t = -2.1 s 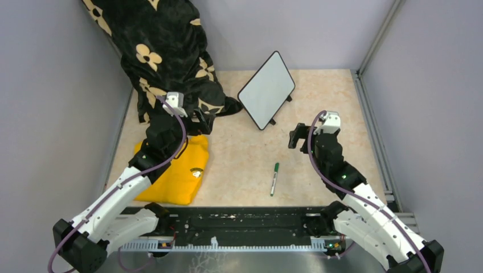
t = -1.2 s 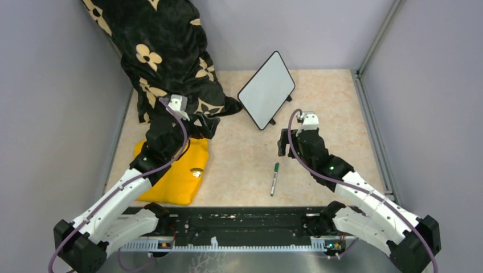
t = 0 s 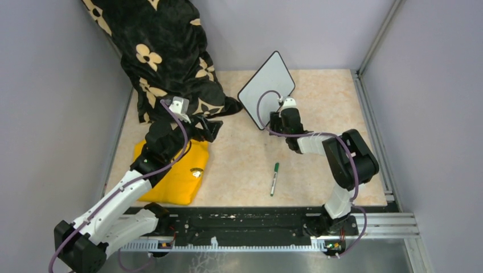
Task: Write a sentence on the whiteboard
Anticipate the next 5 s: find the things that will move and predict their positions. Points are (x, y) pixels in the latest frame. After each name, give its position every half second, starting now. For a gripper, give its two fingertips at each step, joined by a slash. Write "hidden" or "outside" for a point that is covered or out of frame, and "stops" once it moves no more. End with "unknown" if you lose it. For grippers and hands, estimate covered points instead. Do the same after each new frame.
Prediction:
small whiteboard: (266, 90) (266, 90) (266, 90) (266, 90) (266, 89) (266, 88) (266, 88) (268, 91) (273, 101) (273, 110) (272, 112)
robot's right gripper: (270, 126)/(283, 125) (270, 125)/(279, 124) (271, 124)/(275, 123) (272, 125)/(273, 125) (268, 126)/(278, 124) (268, 124)/(275, 122) (268, 122)/(271, 121) (268, 126)/(271, 125) (266, 137)/(270, 136) (257, 144)/(260, 144) (254, 150)/(269, 151)

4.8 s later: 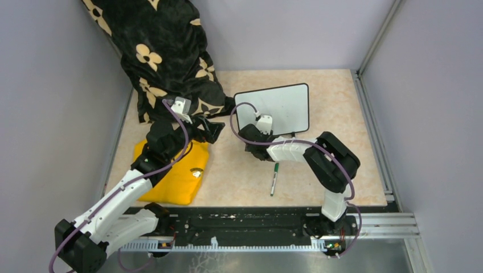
small whiteboard: (272, 112) (272, 112) (272, 112) (272, 111) (272, 111) (271, 114) (270, 119) (267, 123) (257, 124) stops
robot's right gripper: (251, 145)/(262, 146) (281, 148)/(295, 150) (291, 143)/(301, 145) (289, 137)/(296, 137) (291, 138)/(294, 138) (284, 143)/(287, 143) (283, 151)/(285, 151) (284, 153)/(286, 153) (276, 153)/(279, 152) (277, 154)/(279, 154) (276, 150)/(283, 150)

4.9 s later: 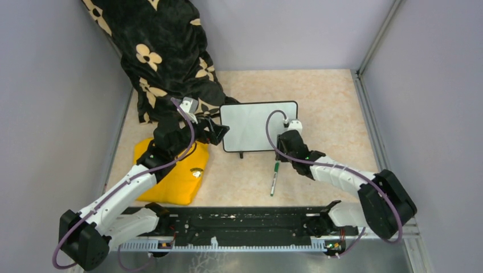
white marker: (274, 180) (274, 180) (274, 180) (276, 181) (275, 180) (274, 182) (270, 173) (263, 165) (255, 161) (249, 161) (244, 161)
green marker cap: (276, 167) hidden hidden hidden hidden hidden (265, 153) (259, 151) (252, 147) (246, 146) (241, 146)
robot's left gripper: (211, 121)/(228, 126) (208, 121)/(225, 124) (200, 121)/(218, 120) (200, 121)/(218, 120) (201, 121)/(219, 121) (201, 121)/(220, 121) (206, 118)/(222, 120) (221, 123)/(233, 131) (235, 133)/(240, 144) (241, 142)/(242, 151) (242, 146)/(242, 150)
robot's right gripper: (276, 151)/(283, 151) (272, 166)/(282, 166) (273, 168)/(288, 171) (274, 175)/(282, 176) (273, 174)/(278, 174) (273, 174)/(275, 174) (270, 167)/(272, 167) (260, 155)/(262, 155) (254, 153)/(255, 152) (244, 153)/(245, 152) (239, 153)/(240, 152)

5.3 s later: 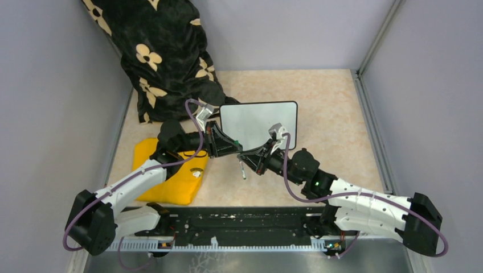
white marker: (241, 161) (240, 160) (240, 160) (240, 162) (245, 167) (255, 170) (276, 162) (277, 163) (277, 163) (275, 162) (272, 161)
green marker cap: (238, 146) (237, 146) (236, 146) (236, 147) (237, 147) (229, 133) hidden (220, 174) (225, 171) stops
robot's left gripper: (242, 147)/(242, 148) (242, 147)/(242, 147) (241, 148)/(241, 148) (241, 149)/(241, 149) (242, 149)/(242, 149) (232, 132)/(232, 132) (216, 158)/(216, 158) (221, 174)/(221, 174) (225, 171)/(227, 171) (225, 171)/(229, 170) (221, 141)/(235, 143)
robot's right gripper: (238, 154)/(239, 153) (236, 159)/(244, 152) (234, 159)/(239, 153) (234, 158)/(234, 158) (239, 161)/(240, 161) (248, 165)/(248, 165) (274, 156)/(275, 156) (274, 157)/(276, 157) (275, 157)/(276, 157) (275, 157)/(276, 157) (270, 157)/(271, 156)

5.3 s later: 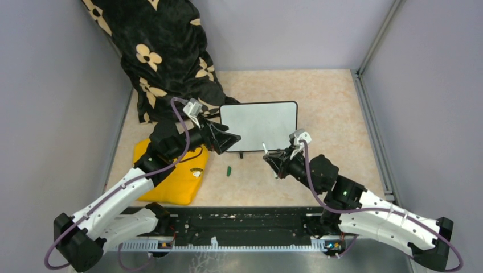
white marker: (270, 161) (261, 165) (253, 169) (249, 171) (250, 172) (246, 159) (235, 131) (231, 129) (232, 127) (233, 125) (235, 124)
robot's left gripper: (229, 128)/(240, 136) (242, 145)/(242, 162) (242, 158)/(240, 167) (243, 160)/(241, 166) (242, 163)/(242, 163) (235, 147)/(235, 147) (217, 124)/(217, 124) (213, 121)/(213, 121) (213, 120)/(213, 120) (214, 118)/(214, 118) (216, 116)/(216, 116)
robot's right gripper: (265, 155)/(266, 154) (248, 162)/(249, 160) (242, 166)/(243, 165) (240, 168)/(241, 167) (240, 169)/(240, 168) (253, 161)/(260, 148) (243, 159)/(249, 147) (232, 143)/(235, 132) (231, 128)/(233, 121) (230, 121)/(231, 117) (228, 123)/(229, 121)

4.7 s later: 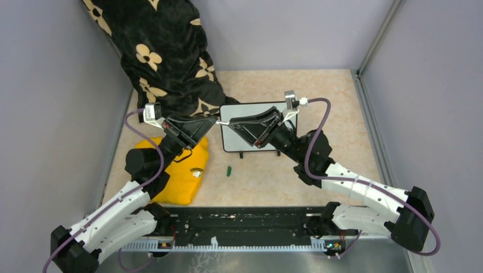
white marker: (234, 124) (235, 124) (235, 124) (235, 124) (237, 124) (251, 124) (273, 121) (270, 130) (269, 136) stops
robot's left gripper: (215, 117)/(215, 117) (216, 116)/(216, 116) (216, 116)/(216, 116) (216, 116)/(216, 116) (217, 116)/(216, 118) (204, 116)/(211, 123) (205, 117)/(223, 123) (201, 120)/(221, 124) (217, 128)/(232, 133) (225, 138)/(236, 140) (233, 160)/(244, 163)
robot's right gripper: (229, 122)/(230, 119) (229, 123)/(230, 121) (229, 123)/(230, 120) (230, 121)/(231, 119) (231, 121)/(231, 120) (256, 122)/(257, 121) (266, 117)/(269, 116) (265, 120)/(268, 119) (261, 132)/(263, 131) (263, 131)/(266, 130) (271, 131)/(273, 131)

